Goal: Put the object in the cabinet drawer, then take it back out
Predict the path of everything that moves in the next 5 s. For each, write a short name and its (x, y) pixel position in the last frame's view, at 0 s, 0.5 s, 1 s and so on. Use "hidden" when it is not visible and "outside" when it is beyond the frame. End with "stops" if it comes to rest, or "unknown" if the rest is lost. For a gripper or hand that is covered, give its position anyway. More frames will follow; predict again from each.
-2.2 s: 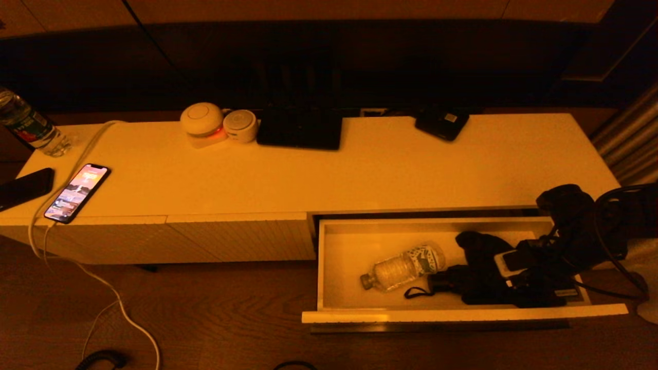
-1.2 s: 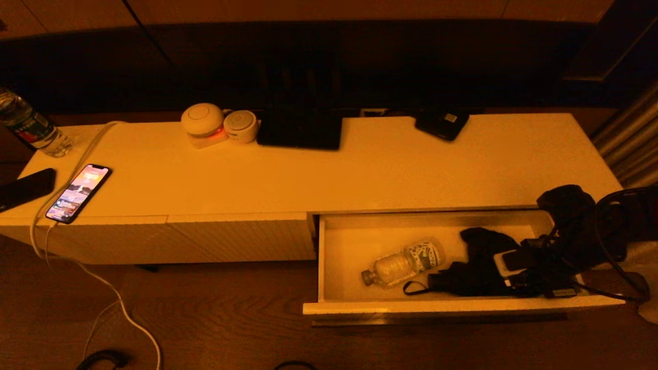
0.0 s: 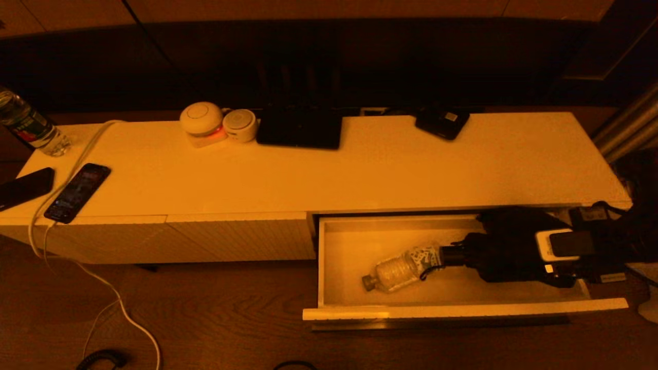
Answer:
black folded umbrella: (517, 250) (529, 220) (528, 195) (528, 171) stops
robot's right gripper: (563, 250) (599, 219) (594, 173) (577, 169) (571, 179) (571, 174) (555, 229) (517, 259) (479, 262) (459, 261) (445, 260)

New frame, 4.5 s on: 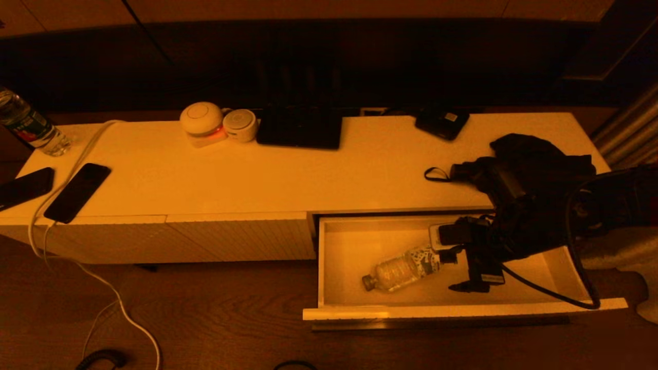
robot's right gripper: (458, 260) (444, 260) (435, 262) (427, 265) (418, 259) (414, 259) (412, 256) (407, 258) (405, 261) stops

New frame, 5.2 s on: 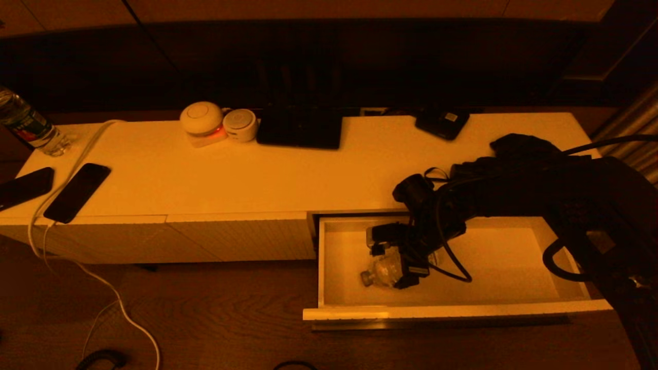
clear plastic bottle with white label: (402, 265) (401, 262) (403, 261) (428, 247) (456, 213) (478, 161) (460, 123) (434, 122) (427, 119) (421, 116) (416, 115)
robot's right gripper: (400, 263) (400, 262) (403, 261) (422, 249) (467, 224) (481, 151) (462, 115) (432, 117) (425, 111) (413, 119) (411, 121)

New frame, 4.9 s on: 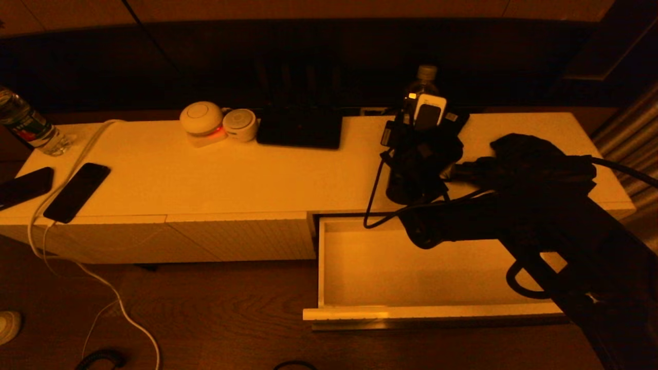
clear plastic bottle with white label: (416, 114) (415, 118) (413, 124) (411, 135) stops
robot's right gripper: (413, 119) (408, 125) (410, 128) (413, 122) (432, 89) (489, 28) (533, 59) (540, 228) (541, 343) (512, 365) (479, 347)

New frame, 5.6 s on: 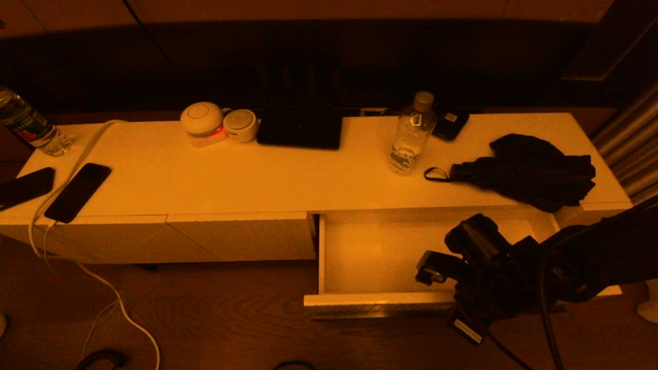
white cabinet drawer: (450, 257) (446, 241) (442, 228) (439, 217) (434, 203) stops
robot's right gripper: (460, 312) (451, 288) (445, 269) (438, 252) (432, 233) (430, 226) (448, 231) (564, 234) outside stops

